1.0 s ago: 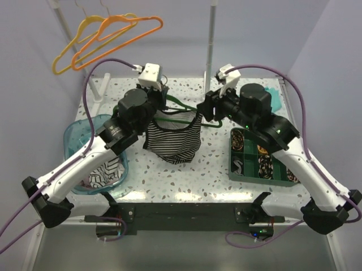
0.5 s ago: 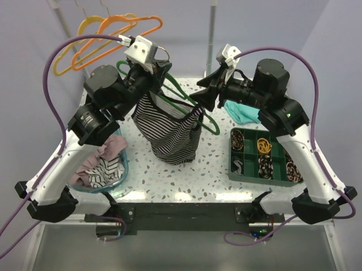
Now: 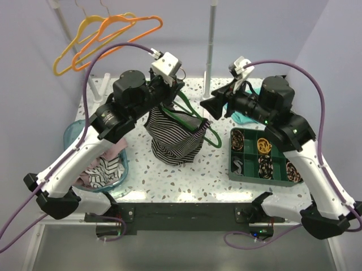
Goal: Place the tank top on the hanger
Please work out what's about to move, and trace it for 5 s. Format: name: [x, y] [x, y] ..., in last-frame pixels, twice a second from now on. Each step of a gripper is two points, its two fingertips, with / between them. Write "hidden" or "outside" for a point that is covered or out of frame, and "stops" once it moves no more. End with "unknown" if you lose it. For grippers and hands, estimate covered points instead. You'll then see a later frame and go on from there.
black and white striped tank top: [176, 134] [176, 135] [176, 135] [177, 134] [179, 131] [179, 126] [180, 125] [181, 121] [184, 107] [185, 92] [184, 81]
green plastic hanger: [182, 112] [185, 112] [187, 112] [191, 111] [195, 108] [197, 106] [199, 105] [200, 100] [198, 74] [192, 53] [194, 42]
robot's left gripper: [184, 82]/[184, 82] [188, 84]/[188, 84] [189, 84]/[189, 84] [190, 80]/[195, 84] [177, 68]/[192, 77] [162, 88]/[171, 92] [173, 95]/[176, 96] [173, 70]/[174, 70] [160, 60]/[177, 64] [114, 52]/[135, 55] [122, 63]/[142, 66]
robot's right gripper: [201, 102]/[211, 92] [196, 124]/[205, 115] [197, 131]/[207, 122] [204, 126]/[205, 125] [207, 124]/[208, 124] [208, 123]/[209, 122] [209, 123]/[210, 122] [210, 119]/[211, 118] [215, 96]/[216, 96] [203, 74]/[204, 74] [202, 60]/[203, 60]

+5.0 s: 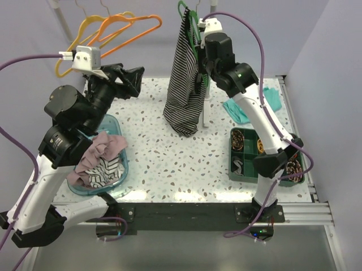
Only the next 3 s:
black and white striped tank top: [184, 80] [184, 69] [183, 70] [183, 71] stops
robot's left gripper: [123, 64]/[142, 67] [125, 66]/[144, 69] [127, 68]/[146, 71] [129, 70]/[148, 74] [133, 77]/[152, 81] [147, 91]/[165, 95] [156, 116]/[175, 118]
robot's right gripper: [201, 59]/[203, 58] [199, 51]/[200, 50] [196, 53]/[197, 53] [195, 57]/[196, 57] [188, 59]/[199, 58] [197, 69]/[218, 67] [215, 127]/[234, 125]

